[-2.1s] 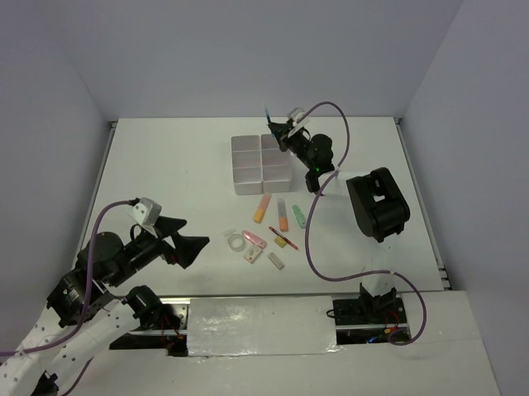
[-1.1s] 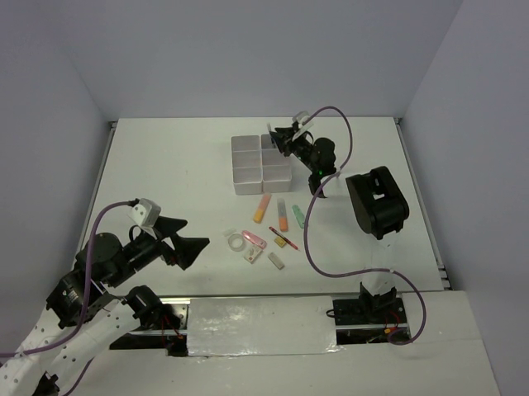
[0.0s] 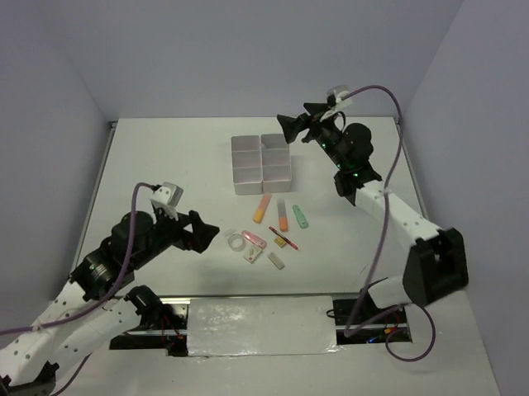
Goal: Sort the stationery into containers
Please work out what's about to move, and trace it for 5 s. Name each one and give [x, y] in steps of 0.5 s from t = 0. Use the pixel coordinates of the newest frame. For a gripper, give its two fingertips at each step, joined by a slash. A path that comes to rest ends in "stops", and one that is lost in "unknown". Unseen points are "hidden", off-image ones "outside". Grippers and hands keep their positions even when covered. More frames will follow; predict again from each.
clear pen cap: [230, 232] [230, 232] [230, 232] [230, 232] [230, 232] [230, 232] [230, 232] [230, 232] [230, 232] [230, 231] [224, 222]
robot's left gripper: [194, 218]/[219, 227] [206, 216]/[233, 217] [204, 219]/[227, 219] [206, 211]/[232, 222] [212, 216]/[228, 233] [216, 214]/[229, 229] [215, 221]/[227, 235] [218, 226]/[229, 239] [223, 224]/[232, 235] [227, 229]/[229, 231] [224, 219]/[226, 221]
robot's right gripper: [279, 116]/[304, 105] [300, 196]/[323, 192] [305, 212]/[320, 209] [300, 218]/[313, 211] [295, 227]/[306, 218] stops

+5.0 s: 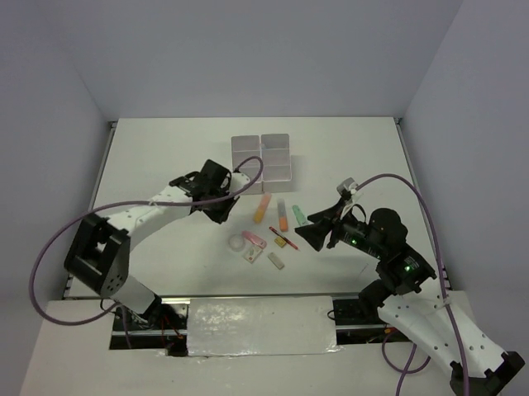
clear pen cap: [223, 221] [233, 221] [242, 221] [241, 227] [239, 232] [239, 229] [239, 226] [238, 225] [236, 226] [236, 225] [242, 223]
robot's left gripper: [224, 217]/[226, 219] [240, 200]/[242, 202] [241, 221]/[242, 225] [233, 230]/[234, 234] [237, 232]/[238, 236] [236, 225]/[237, 229] [237, 223]/[238, 227] [237, 224]/[238, 228] [235, 224]/[236, 228] [235, 222]/[237, 229] [231, 205]/[242, 236]
robot's right gripper: [294, 228]/[307, 216] [285, 230]/[300, 214] [279, 233]/[288, 215] [279, 226]/[289, 215] [260, 231]/[265, 224] [231, 229]/[239, 225] [236, 221]/[248, 217] [235, 220]/[246, 217] [234, 222]/[237, 221] [237, 222]/[239, 221] [245, 217]/[245, 217]

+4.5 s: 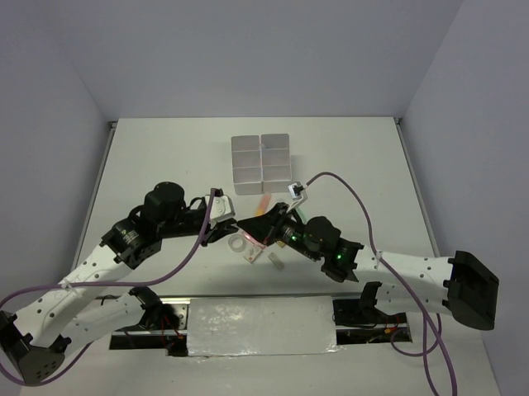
clear pen cap: [236, 225] [242, 223] [243, 219] [239, 213] [233, 215] [235, 211] [233, 212] [233, 213] [235, 213] [241, 215] [240, 219]
robot's left gripper: [235, 220]/[238, 229] [230, 204]/[241, 236] [234, 204]/[244, 237] [234, 196]/[244, 226] [241, 207]/[246, 228] [237, 203]/[245, 229] [238, 209]/[242, 224] [238, 209]/[242, 224] [238, 212]/[240, 218] [242, 214]/[243, 220] [241, 217]/[242, 223]
robot's right gripper: [238, 222]/[240, 221] [246, 217]/[246, 217] [258, 206]/[257, 206] [247, 208]/[247, 208] [239, 213]/[239, 213] [244, 205]/[243, 205] [242, 207]/[241, 207] [241, 207]/[241, 207] [241, 208]/[241, 208] [252, 206]/[248, 201] [262, 187]/[275, 183]

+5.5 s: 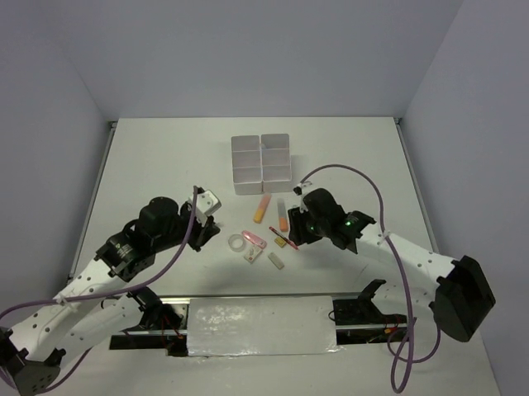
clear pen cap: [218, 225] [219, 224] [219, 224] [220, 226] [220, 226] [232, 221] [243, 213] [243, 203] stops
red pen: [283, 238] [283, 238] [283, 238] [283, 238] [283, 235] [304, 202] [319, 169] [306, 166] [286, 171] [275, 175] [273, 175]
robot's left gripper: [217, 225]/[220, 229] [217, 224]/[220, 228] [218, 225]/[221, 229] [218, 226]/[221, 229] [218, 226]/[222, 230] [229, 224]/[231, 227] [247, 212]/[247, 216] [246, 202]/[245, 206] stops
robot's right gripper: [290, 237]/[302, 233] [279, 229]/[284, 226] [267, 225]/[275, 218] [271, 234]/[279, 228] [276, 230]/[276, 230] [283, 172]/[283, 172] [328, 158]/[328, 158] [318, 155]/[318, 155] [298, 159]/[298, 159] [286, 163]/[286, 163] [286, 163]/[286, 163]

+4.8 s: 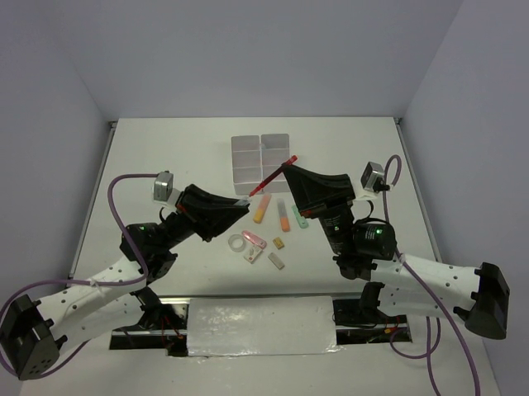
clear pen cap: [243, 201] [241, 201] [241, 201] [240, 201] [242, 201] [238, 203] [246, 210] [245, 212] [241, 209] [238, 206] [235, 206]
red pen: [273, 176] [274, 175] [271, 177] [267, 179] [265, 181] [261, 184] [260, 187] [258, 188] [255, 185] [251, 182] [247, 181]
robot's left gripper: [247, 203]/[246, 207] [245, 203]/[244, 207] [244, 204]/[243, 208] [244, 202]/[243, 207] [247, 202]/[245, 207] [242, 204]/[240, 209] [251, 215]/[249, 220] [251, 216]/[251, 221] [251, 217]/[251, 223] [246, 209]/[246, 215] [242, 207]/[243, 213]
robot's right gripper: [284, 163]/[284, 163] [287, 163]/[287, 163] [282, 164]/[282, 164] [279, 167]/[279, 167] [275, 169]/[275, 169] [266, 176]/[266, 176] [261, 177]/[261, 177] [259, 179]/[259, 179] [259, 182]/[259, 182] [244, 208]/[244, 197] [253, 225]/[254, 193]

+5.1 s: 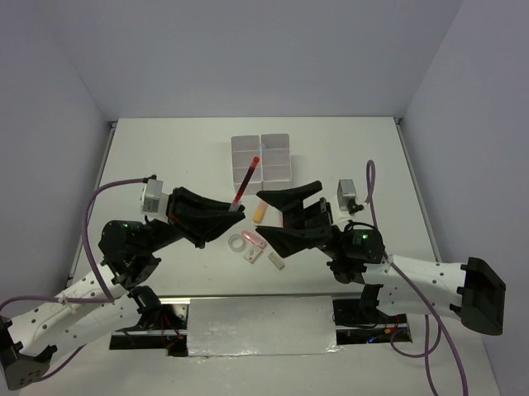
clear pen cap: [235, 205] [239, 209] [244, 212] [244, 214] [245, 218] [245, 222] [244, 225] [242, 229] [238, 232] [236, 238] [235, 246]
red pen: [246, 181] [253, 186] [259, 190] [261, 194] [262, 198] [262, 202] [258, 206] [252, 211] [245, 214] [241, 220] [236, 229]
robot's left gripper: [242, 207]/[242, 213] [247, 213]/[247, 218] [249, 215]/[249, 221] [250, 216]/[250, 222] [250, 221]/[250, 228] [250, 223]/[250, 229] [251, 228]/[251, 234] [248, 231]/[249, 237] [245, 235]/[246, 241] [242, 236]/[244, 241] [227, 194]/[237, 230]
robot's right gripper: [257, 226]/[258, 192] [245, 191]/[252, 159] [244, 187]/[245, 168] [247, 187]/[247, 184] [251, 192]/[251, 189] [246, 195]/[246, 192] [237, 199]/[237, 196] [238, 204]/[238, 201] [225, 211]/[225, 208] [225, 212]/[225, 209] [220, 228]/[220, 225]

